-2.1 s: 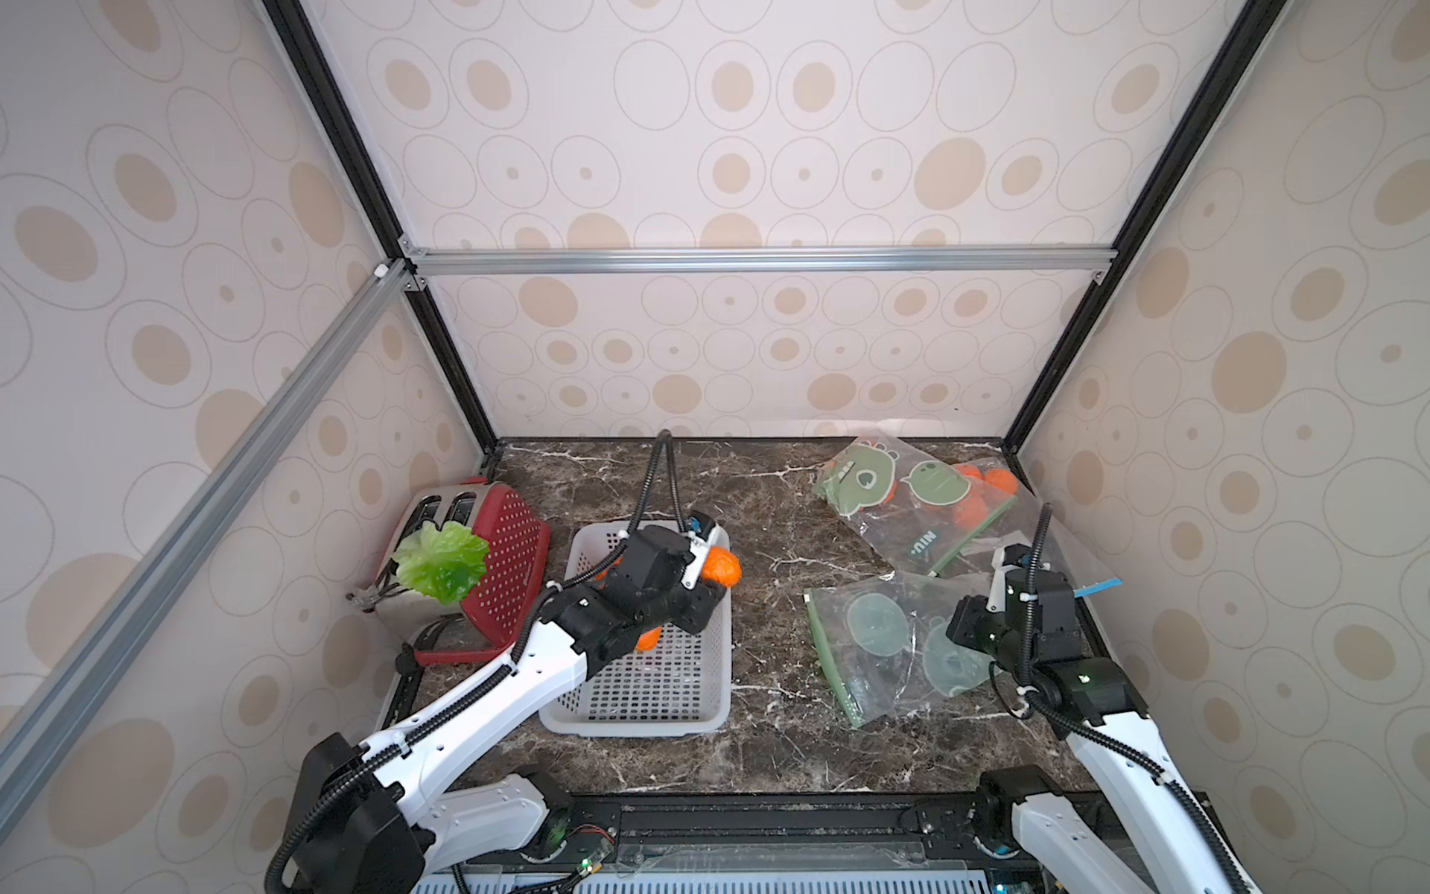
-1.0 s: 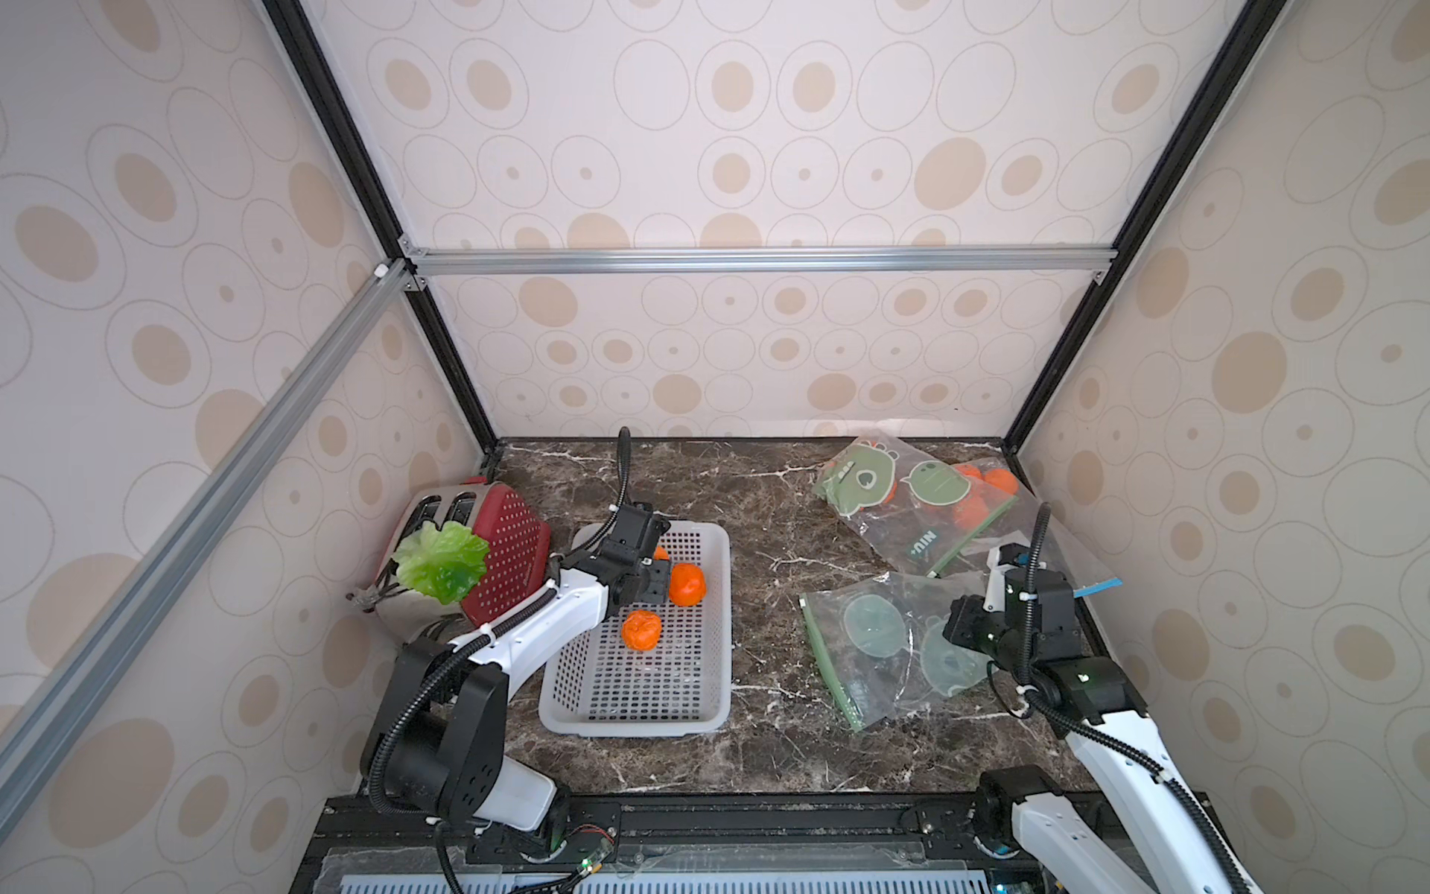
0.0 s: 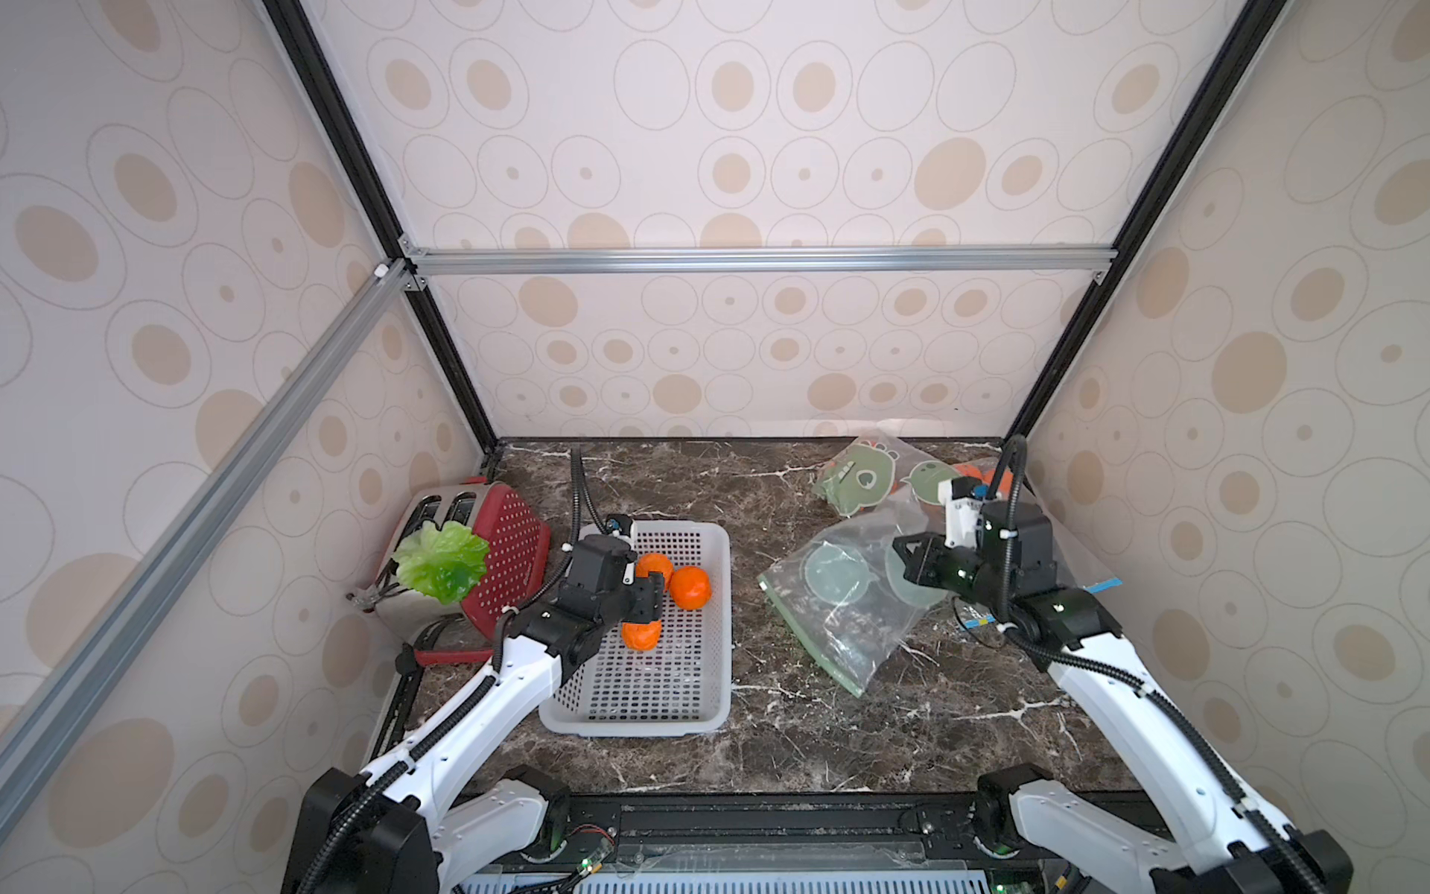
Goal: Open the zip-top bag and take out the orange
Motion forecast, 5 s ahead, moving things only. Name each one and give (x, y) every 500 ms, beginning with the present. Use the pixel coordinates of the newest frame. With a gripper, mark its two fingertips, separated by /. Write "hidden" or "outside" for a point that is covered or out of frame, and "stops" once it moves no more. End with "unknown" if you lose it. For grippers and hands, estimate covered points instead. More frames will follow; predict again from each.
clear zip-top bag with pale green circles: (856, 590) (781, 495) (760, 483) stops
green-printed zip-top bag of oranges: (907, 503) (907, 503) (907, 503) (907, 503) (907, 503) (904, 507) (888, 533) (882, 556) stops
robot's left gripper: (618, 579)/(659, 581) (623, 582)/(664, 584) (629, 582)/(670, 584) (600, 582)/(654, 583) (597, 585)/(650, 585) (618, 579)/(663, 582) (714, 581)/(750, 604) (798, 584)/(821, 620) (809, 590)/(826, 627) (845, 603)/(858, 640) (863, 583)/(875, 613)
robot's right gripper: (897, 543)/(897, 543) (820, 422)/(821, 422) (780, 436)/(805, 438) (937, 502)/(967, 513) (940, 544)/(967, 566) (930, 533)/(931, 535) (917, 552)/(918, 552) (912, 560)/(912, 561) (897, 553)/(897, 553) stops

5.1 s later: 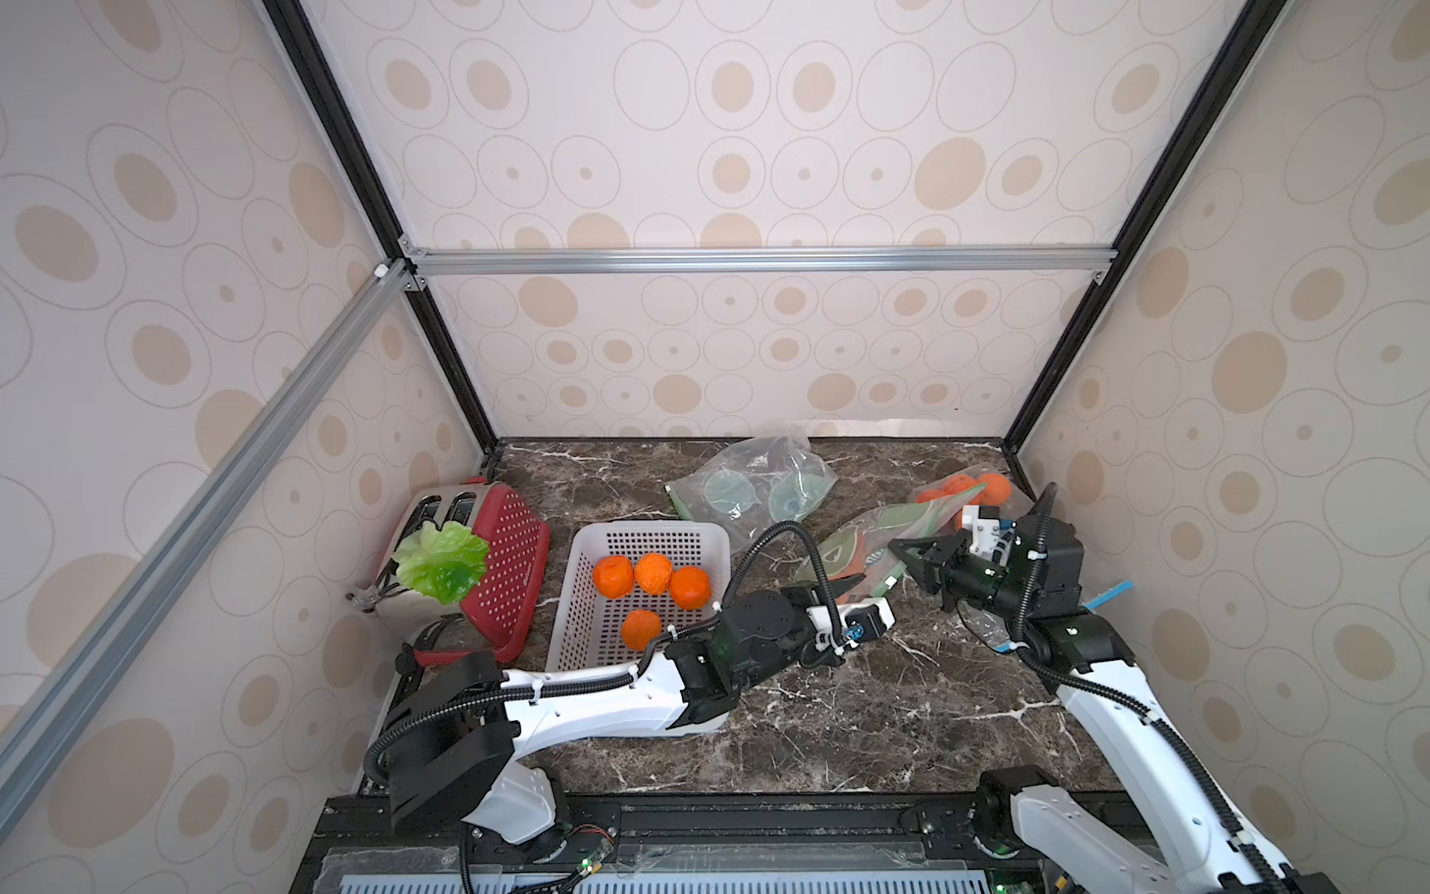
green-printed zip-top bag of oranges: (878, 550) (878, 550) (878, 550) (871, 557) (867, 574) (858, 586) (855, 587) (852, 589) (845, 608) (836, 637) (846, 646)
robot's left gripper: (864, 580)/(876, 609) (880, 589)/(886, 604) (875, 590)/(876, 591) (850, 582)/(850, 583) (812, 609)/(812, 610) (817, 628)/(817, 630) (813, 632)/(813, 633) (812, 634)/(812, 635) (811, 625)/(811, 626) (795, 614)/(796, 615) (790, 614)/(791, 615)
robot's right gripper: (891, 544)/(891, 545) (889, 543)/(889, 543) (888, 542)/(888, 543) (910, 534)/(925, 543) (914, 660)/(927, 617) (844, 655)/(844, 620) (819, 641)/(819, 622) (820, 636)/(820, 630) (830, 629)/(830, 624) (867, 633)/(867, 628) (918, 650)/(918, 644)

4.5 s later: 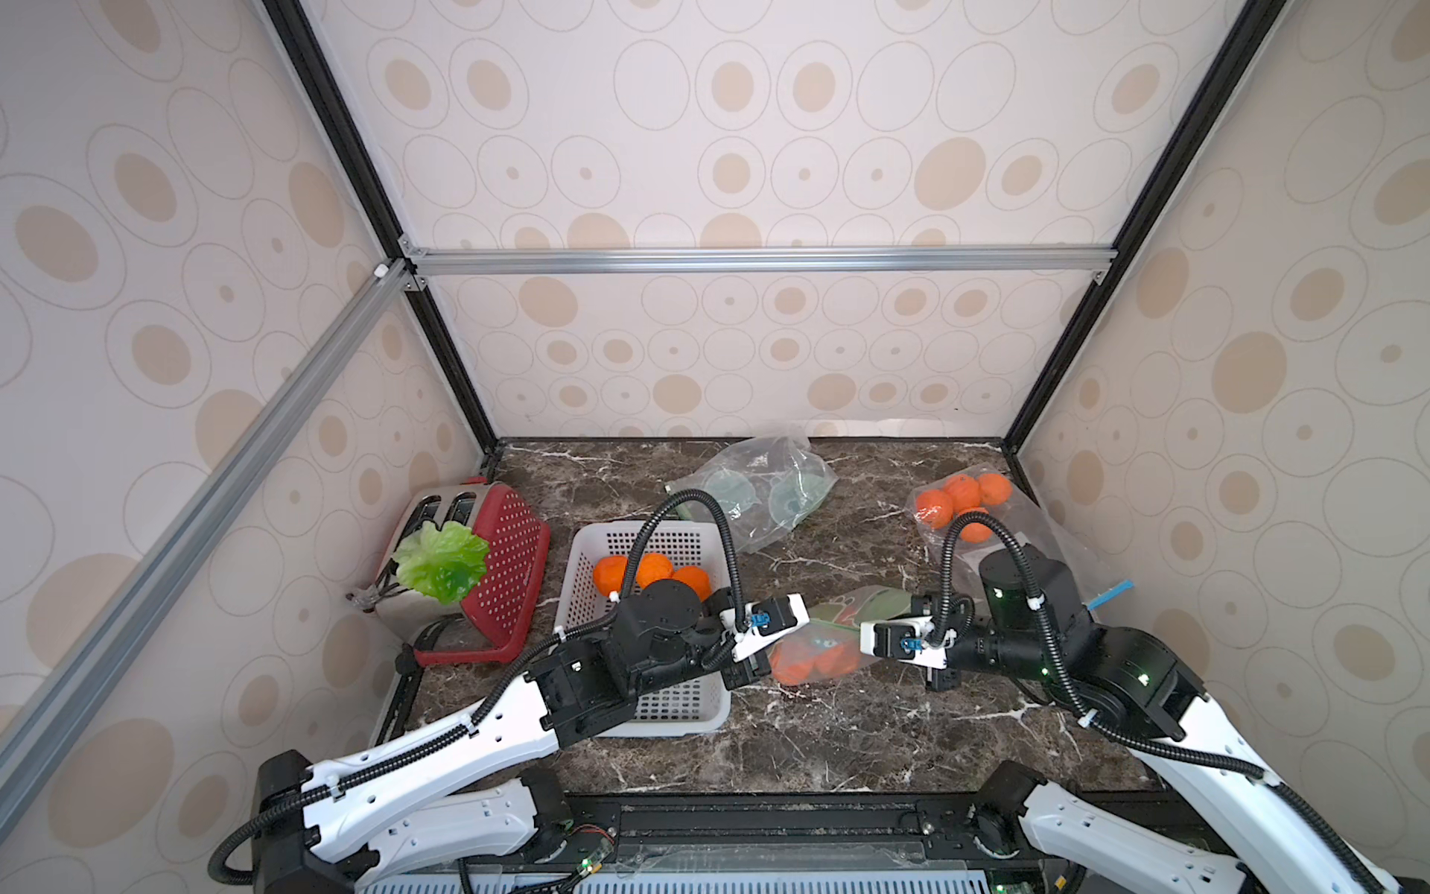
green-printed zip-top bag of oranges: (836, 637) (846, 646) (856, 656) (862, 662) (862, 664) (861, 655) (854, 616) (848, 547) (826, 610) stops
robot's left gripper: (795, 614)/(796, 615) (790, 614)/(791, 615) (788, 612)/(789, 613) (787, 612)/(787, 613) (785, 611)/(786, 612) (785, 611)/(785, 612) (735, 550)/(776, 601) (696, 527)/(746, 565) (724, 566)/(763, 607) (746, 612)/(775, 659) (801, 655)/(808, 696)
robot's right gripper: (867, 633)/(867, 628) (918, 650)/(918, 644) (957, 664)/(958, 658) (976, 671)/(977, 666) (987, 674)/(988, 668) (989, 671)/(990, 666) (936, 563)/(938, 558) (917, 500)/(921, 496) (882, 674)/(887, 661) (881, 689)/(883, 680) (884, 693)/(886, 684)

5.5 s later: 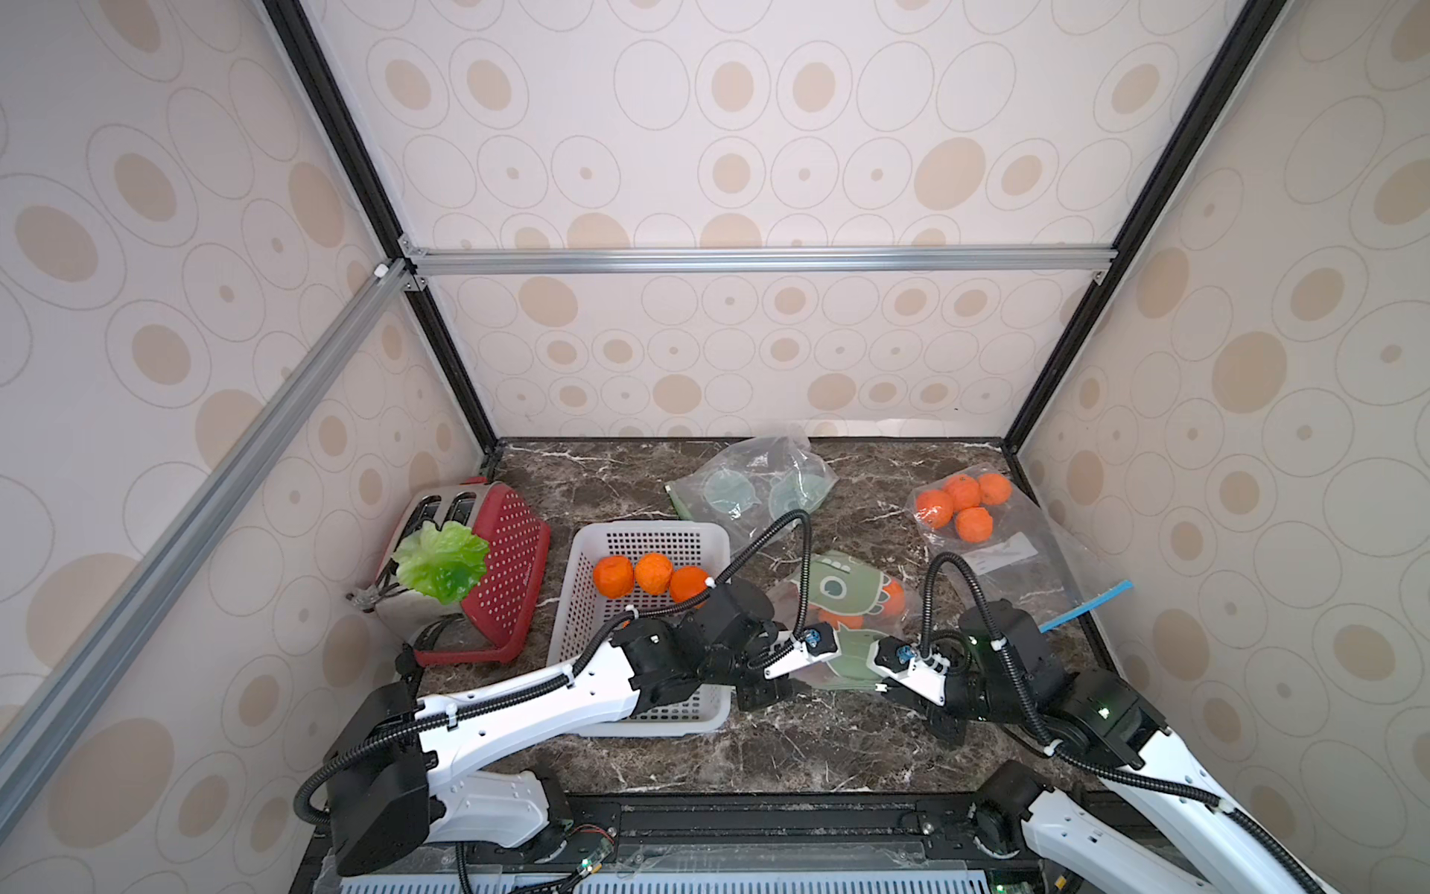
robot's left gripper: (800, 653)/(807, 687) (801, 649)/(807, 674) (805, 654)/(807, 662) (804, 654)/(807, 664) (790, 643)/(798, 670) (784, 635)/(795, 665) (784, 635)/(794, 664) (783, 635)/(794, 664) (775, 626)/(787, 653) (768, 634)/(776, 654) (768, 617)/(782, 647)
robot's right gripper: (884, 694)/(887, 685) (884, 694)/(887, 685) (865, 689)/(871, 669) (834, 663)/(841, 650) (832, 658)/(836, 649) (815, 666)/(822, 647) (811, 663)/(817, 650) stops

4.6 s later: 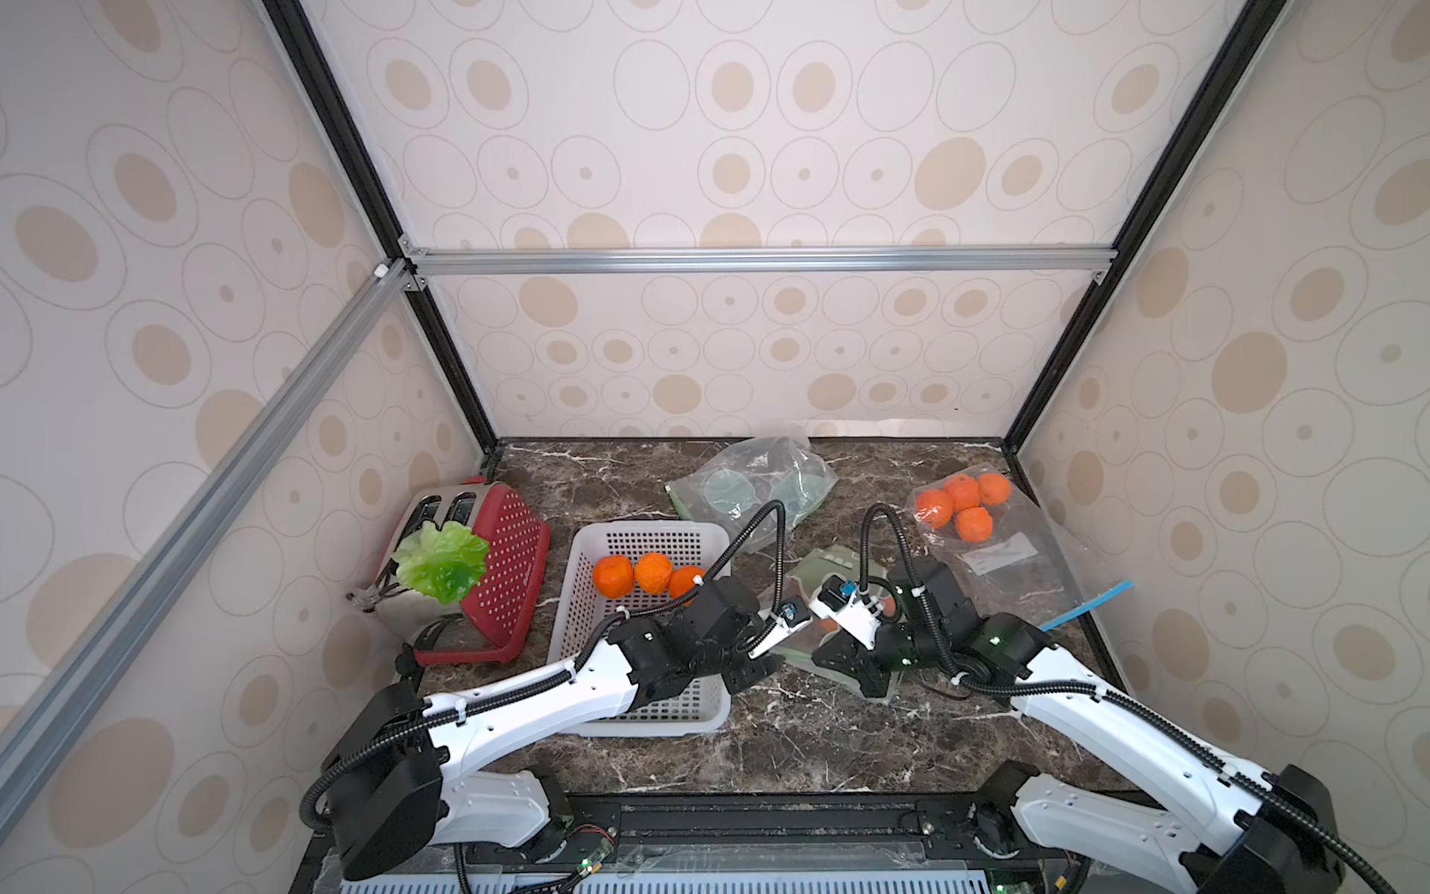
robot's left gripper: (766, 626)/(780, 658) (768, 621)/(781, 649) (766, 628)/(778, 654) (771, 639)/(771, 640) (779, 630)/(780, 631) (770, 607)/(785, 636) (816, 645)/(817, 646) (815, 641)/(816, 642) (806, 655)/(806, 655) (804, 660)/(808, 665) (824, 617)/(835, 626)
robot's right gripper: (815, 659)/(815, 659) (815, 660)/(816, 659) (817, 663)/(817, 662) (814, 669)/(818, 657) (808, 653)/(814, 640) (817, 626)/(817, 625) (817, 620)/(817, 620) (826, 616)/(827, 616) (840, 598)/(840, 597) (848, 591)/(849, 590) (849, 590)/(849, 589)

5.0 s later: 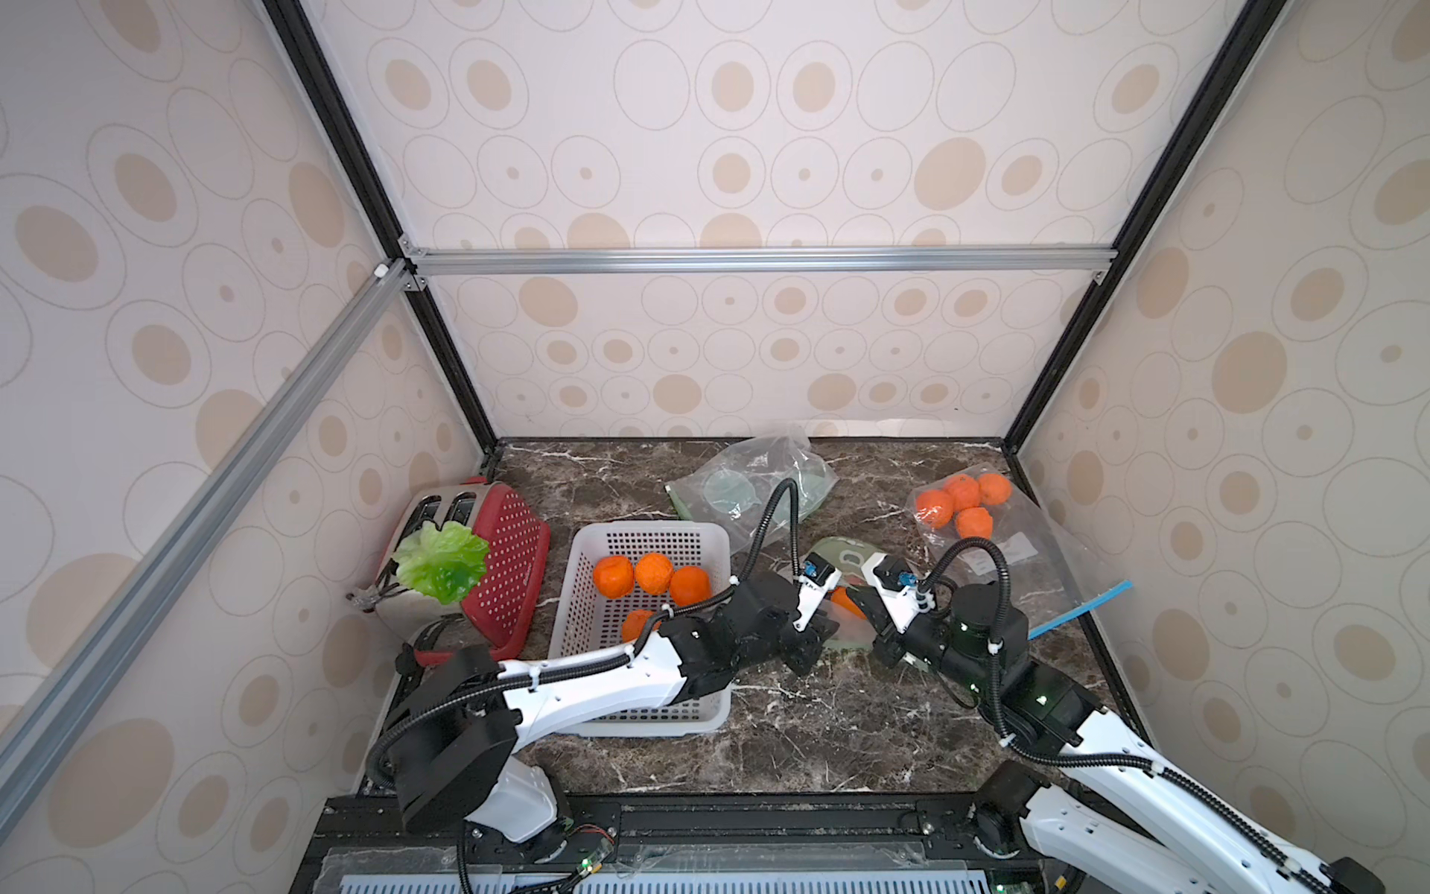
green-printed zip-top bag of oranges: (856, 603) (862, 601) (865, 602) (864, 609) (863, 616) (865, 615) (865, 614) (865, 611) (869, 610) (873, 605) (890, 608)
robot's left gripper: (824, 617)/(835, 626) (837, 601)/(854, 612) (850, 596)/(870, 608) (831, 615)/(851, 626) (812, 622)/(832, 633) (812, 615)/(832, 626) (812, 615)/(833, 627) (813, 612)/(839, 628) (810, 620)/(837, 639) stops
robot's right gripper: (849, 590)/(849, 589) (858, 590)/(861, 588) (857, 588)/(861, 587) (853, 596)/(882, 582) (892, 540)/(924, 540) (871, 550)/(903, 551) (876, 554)/(879, 554) (877, 548)/(878, 548) (891, 549)/(891, 549) (895, 543)/(896, 543) (928, 543)/(929, 543)

